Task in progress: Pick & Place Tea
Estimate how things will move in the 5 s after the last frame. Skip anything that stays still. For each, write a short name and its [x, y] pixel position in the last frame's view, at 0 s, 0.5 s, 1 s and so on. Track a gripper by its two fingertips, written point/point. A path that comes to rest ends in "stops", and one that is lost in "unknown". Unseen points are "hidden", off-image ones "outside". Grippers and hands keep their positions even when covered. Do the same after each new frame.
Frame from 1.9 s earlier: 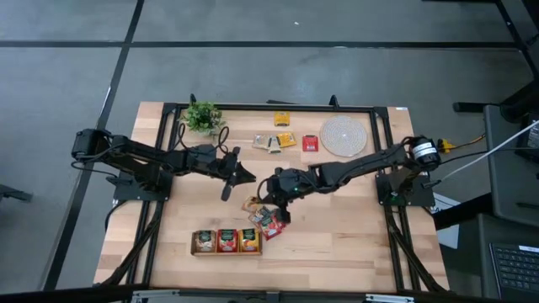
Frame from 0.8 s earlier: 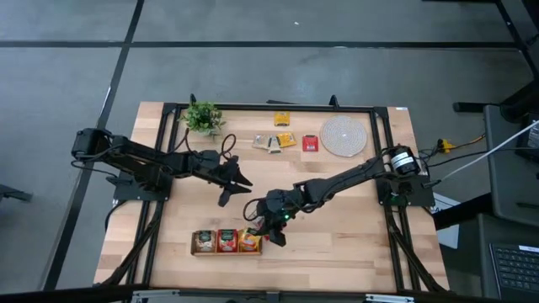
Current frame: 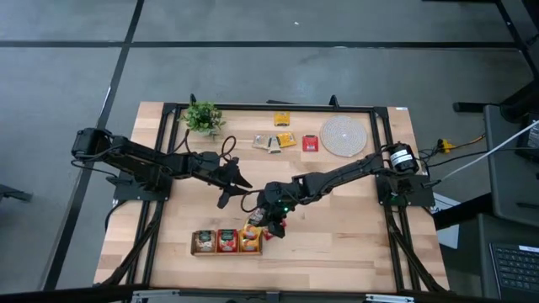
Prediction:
red tea packet: [269, 227] [269, 227] [269, 227] [266, 221] [263, 212] [256, 196] [250, 179] stops
red tea packet: [275, 222] [276, 223] [278, 225] [279, 227] [279, 227] [280, 227] [279, 226] [276, 219] [273, 213] [264, 191] [257, 179]
gray tea packet: [259, 216] [259, 216] [259, 216] [258, 213] [257, 207] [254, 202] [251, 199] stops
robot's left gripper: [253, 188]/[251, 193] [253, 188]/[251, 193] [252, 191]/[251, 196] [251, 192]/[250, 197] [251, 192]/[250, 197] [251, 186]/[251, 192] [247, 189]/[247, 195] [247, 192]/[247, 197] [247, 191]/[247, 197] [247, 185]/[248, 191] [244, 178]/[245, 183]
robot's right gripper: [261, 227]/[261, 225] [262, 228]/[261, 224] [275, 230]/[276, 226] [272, 240]/[272, 240] [266, 221]/[266, 221] [264, 181]/[265, 180] [265, 198]/[266, 198] [281, 232]/[282, 231] [279, 221]/[279, 220] [276, 184]/[277, 183] [267, 185]/[267, 185]

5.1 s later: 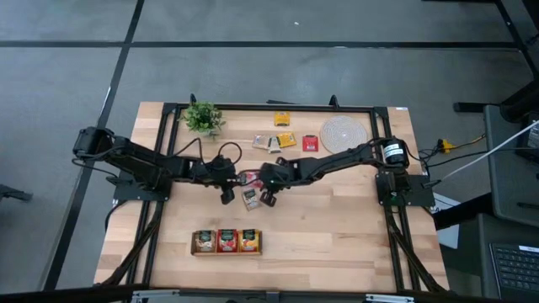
red tea packet: [250, 179] [249, 179] [248, 178] [246, 179] [243, 180] [239, 180] [236, 180] [226, 203] [224, 218] [226, 228] [228, 237]
red tea packet: [256, 179] [265, 180] stops
robot's left gripper: [241, 178]/[242, 183] [235, 174]/[238, 178] [237, 171]/[239, 175] [235, 174]/[239, 178] [239, 178]/[241, 180] [238, 180]/[238, 180] [233, 178]/[233, 178] [223, 195]/[223, 195] [218, 220]/[218, 220] [222, 234]/[222, 234] [222, 230]/[222, 230]

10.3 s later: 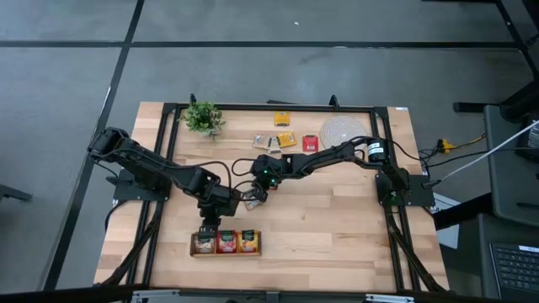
gray tea packet: [252, 199] [253, 199] [253, 200] [253, 200] [252, 199] [251, 197] [251, 197] [250, 197] [250, 197] [243, 194] [234, 189]
robot's left gripper: [216, 229]/[216, 230] [222, 219]/[222, 221] [243, 203]/[243, 203] [245, 193]/[245, 193] [242, 191]/[242, 191] [239, 187]/[239, 189] [242, 190]/[245, 196] [246, 189]/[248, 193] [245, 194]/[245, 194] [240, 189]/[241, 189] [227, 181]/[227, 181]
robot's right gripper: [255, 190]/[256, 188] [256, 190]/[257, 188] [261, 200]/[262, 197] [260, 206]/[260, 205] [259, 207]/[259, 207] [260, 205]/[260, 205] [260, 205]/[260, 205] [260, 204]/[260, 204] [260, 203]/[260, 203] stops

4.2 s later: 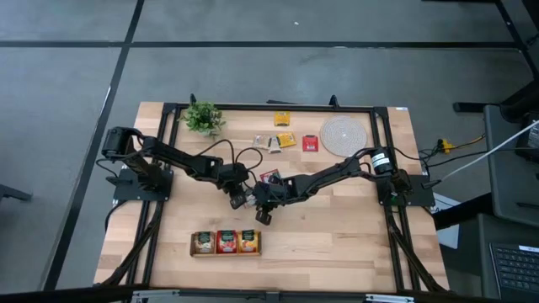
gray tea packet: [249, 197] [240, 192] [230, 187] [225, 183] [219, 176] [218, 190] [217, 205] [211, 222] [204, 239] stops
robot's left gripper: [244, 193]/[244, 193] [235, 185]/[235, 185] [226, 180]/[226, 180] [221, 178]/[221, 178] [215, 175]/[215, 175] [213, 179]/[213, 179] [210, 198]/[210, 198] [199, 223]/[199, 223] [198, 236]/[198, 236] [198, 232]/[198, 232] [196, 231]/[196, 231]

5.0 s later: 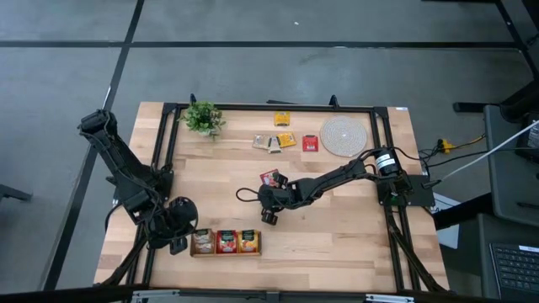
robot's left gripper: [196, 231]/[196, 231] [196, 230]/[196, 232] [205, 218]/[205, 221] [222, 179]/[223, 182] [237, 168]/[239, 170] [253, 175]/[253, 175] [260, 173]/[260, 173] [270, 179]/[270, 179] [266, 183]/[266, 183] [264, 177]/[264, 177] [260, 180]/[260, 180]
robot's right gripper: [264, 200]/[265, 196] [263, 200]/[265, 196] [263, 200]/[265, 196] [277, 185]/[279, 181] [277, 181]/[277, 180] [279, 183]/[279, 183] [278, 188]/[279, 187] [296, 185]/[297, 185] [292, 188]/[292, 188] [290, 189]/[291, 188] [287, 190]/[288, 189]

